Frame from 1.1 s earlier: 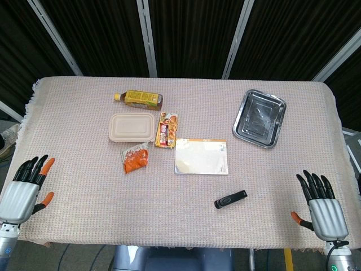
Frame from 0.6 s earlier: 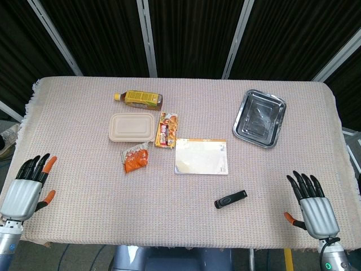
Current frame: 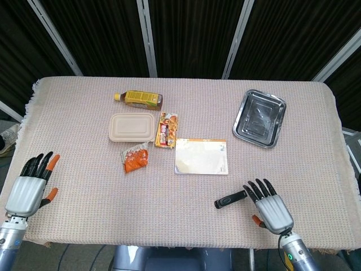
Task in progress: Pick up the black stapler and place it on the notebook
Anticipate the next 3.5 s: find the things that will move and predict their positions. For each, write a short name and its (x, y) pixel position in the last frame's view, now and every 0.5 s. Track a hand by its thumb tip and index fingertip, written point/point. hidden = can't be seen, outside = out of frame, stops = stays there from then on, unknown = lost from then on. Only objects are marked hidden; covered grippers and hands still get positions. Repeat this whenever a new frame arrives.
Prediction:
black stapler: (231, 199) (231, 199) (231, 200) (231, 196) (222, 181) (206, 166) (193, 161) (196, 160)
left robot hand: (56, 189)/(59, 155) (60, 189)/(64, 156) (60, 188)/(62, 154) (59, 186)/(62, 153) (58, 185)/(60, 151) (56, 183)/(57, 149) stops
right robot hand: (253, 216)/(244, 186) (242, 211)/(231, 186) (236, 207)/(227, 190) (233, 201)/(227, 186) (224, 186)/(218, 171) (207, 171)/(200, 156) (195, 166)/(186, 152) (203, 164)/(190, 142)

